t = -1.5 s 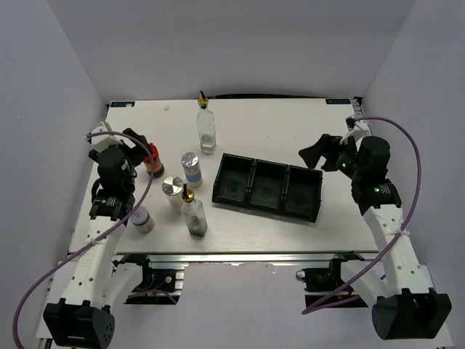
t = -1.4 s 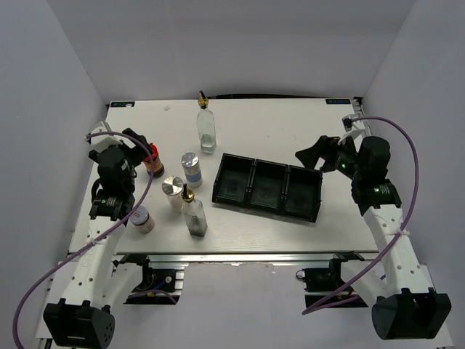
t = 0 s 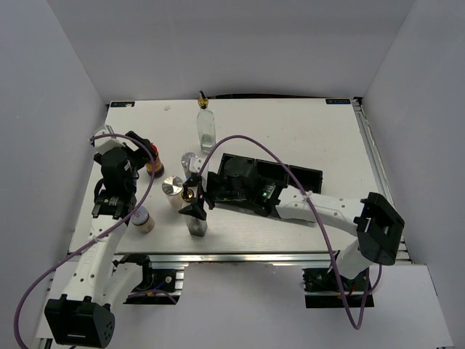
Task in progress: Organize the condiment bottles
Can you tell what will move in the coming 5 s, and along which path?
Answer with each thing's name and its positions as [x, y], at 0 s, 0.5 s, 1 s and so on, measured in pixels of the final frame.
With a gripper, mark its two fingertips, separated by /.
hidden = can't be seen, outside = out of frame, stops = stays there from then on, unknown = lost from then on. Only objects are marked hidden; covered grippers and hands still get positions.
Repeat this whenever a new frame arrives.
gold-spout glass bottle with dark contents: [194, 214] [234, 196] [274, 178] [310, 163] stops
robot's left gripper: [126, 153]/[147, 140] [126, 154]/[147, 141] [126, 153]/[147, 140] [132, 152]/[153, 140] [138, 151]/[158, 140] stops
robot's right gripper: [178, 210]/[182, 186] [183, 198]/[187, 187] [250, 137]/[260, 132] [310, 128]/[322, 128] [311, 139]/[323, 140] [310, 140]/[321, 142] [304, 142]/[323, 144] [303, 139]/[329, 142] [292, 148]/[318, 142] [230, 147]/[248, 134] [197, 117]/[215, 106]

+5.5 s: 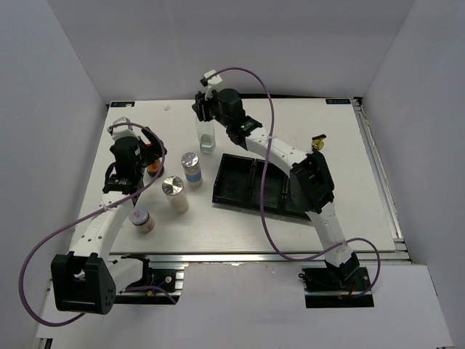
clear gold-spout glass bottle: [206, 127] [214, 125] [255, 150] [289, 178] [305, 186] stops
robot's right gripper: [193, 105]/[201, 101] [192, 108]/[200, 102] [243, 114]/[253, 107] [286, 154]/[297, 150] [302, 158]/[314, 156] [306, 156]/[318, 155] [307, 158]/[319, 158] [301, 159]/[327, 161] [300, 160]/[327, 162] [283, 194]/[305, 187] [275, 207]/[292, 193]

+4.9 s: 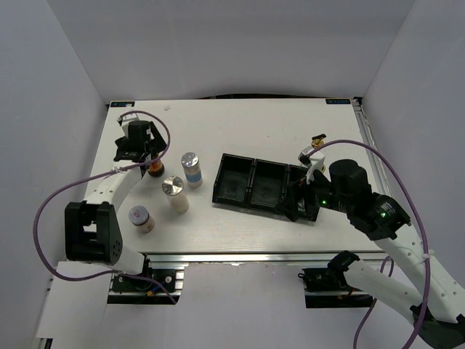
red-lidded sauce jar: [153, 161] [153, 161] [192, 164] [232, 167] [270, 170] stops
robot's left gripper: [138, 154]/[158, 143] [142, 158]/[158, 150] [151, 137]/[169, 129] [235, 123]/[252, 129] [266, 158]/[280, 166] [269, 159]/[284, 168] [267, 160]/[282, 169] [265, 149]/[285, 160] [191, 131]/[218, 126] [118, 193]/[139, 176] [120, 219]/[138, 201]
robot's right gripper: [275, 207]/[292, 193] [277, 206]/[294, 191] [278, 209]/[295, 193] [287, 206]/[304, 188] [294, 205]/[313, 186] [297, 206]/[315, 186] [298, 206]/[317, 187] [295, 207]/[313, 187] [276, 211]/[291, 193] [277, 215]/[291, 197] [276, 216]/[290, 198]

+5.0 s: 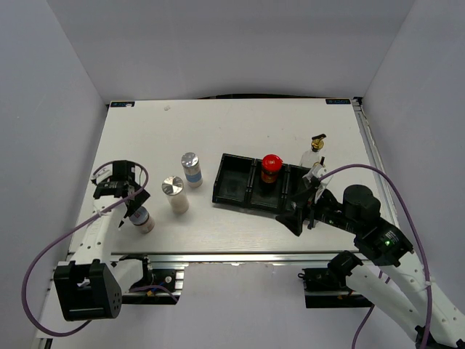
small white-lidded jar: [142, 220] [141, 194] [140, 167] [206, 127] [261, 175] [264, 192] [264, 193] [268, 193] stops
robot's left gripper: [122, 221]/[140, 203] [131, 220]/[143, 207] [125, 185]/[137, 170] [194, 121]/[210, 114] [255, 162]/[271, 166] [260, 180]/[276, 187] [260, 182]/[276, 188] [263, 179]/[283, 188] [253, 159]/[276, 168] [176, 150]/[201, 147] [152, 175]/[176, 166]
robot's right gripper: [276, 216]/[289, 198] [275, 216]/[289, 198] [275, 217]/[288, 199] [274, 218]/[287, 199] [276, 227]/[285, 205] [277, 230]/[285, 206] [277, 231]/[285, 207] [277, 231]/[285, 207] [277, 234]/[283, 210] stops

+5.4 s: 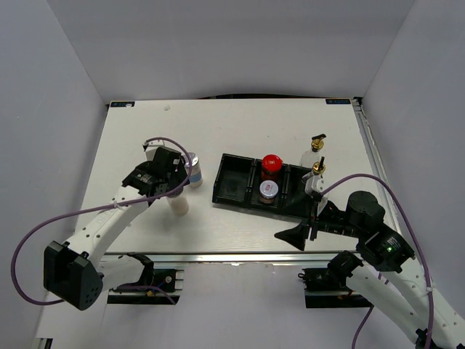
silver-lidded shaker with beige contents: [176, 196] [175, 197] [182, 198] [217, 167] [230, 158] [232, 161] stops
silver-lidded shaker with blue label: [192, 169] [192, 169] [192, 169] [192, 169] [192, 169] [192, 169] [192, 169] [192, 169] [192, 169] [192, 169] [194, 159]
robot's left gripper: [157, 186]/[181, 178] [163, 191]/[183, 184] [167, 191]/[187, 187] [202, 155]/[221, 153] [222, 145]/[242, 146] [224, 150]/[243, 152] [222, 146]/[245, 149] [190, 138]/[215, 136] [178, 159]/[201, 156] [183, 161]/[200, 159] [182, 159]/[198, 157]
robot's right gripper: [274, 233]/[281, 210] [273, 233]/[280, 210] [273, 231]/[281, 208] [274, 230]/[283, 207] [275, 228]/[284, 205] [274, 226]/[284, 204] [274, 225]/[285, 203] [273, 224]/[284, 203] [273, 223]/[285, 203] [276, 202]/[292, 185] [308, 139]/[337, 142]

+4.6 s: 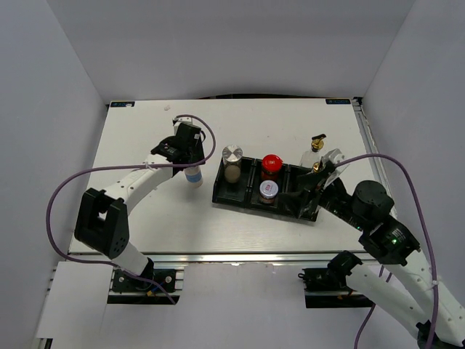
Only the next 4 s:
silver-lidded shaker with blue label: [192, 169] [194, 157] [208, 155] [220, 167] [226, 177] [231, 179] stops
robot's left gripper: [183, 161]/[199, 159] [181, 154]/[198, 152] [198, 144]/[217, 144] [208, 152]/[227, 154] [219, 164]/[236, 166] [223, 169]/[240, 172] [223, 168]/[244, 171] [216, 145]/[241, 148] [133, 130]/[155, 118]
robot's right gripper: [278, 193]/[296, 177] [321, 130]/[350, 137] [365, 105]/[394, 117] [365, 112]/[392, 122] [364, 112]/[391, 123] [360, 115]/[386, 125] [358, 114]/[384, 124] [356, 113]/[382, 123] [348, 125]/[373, 134]

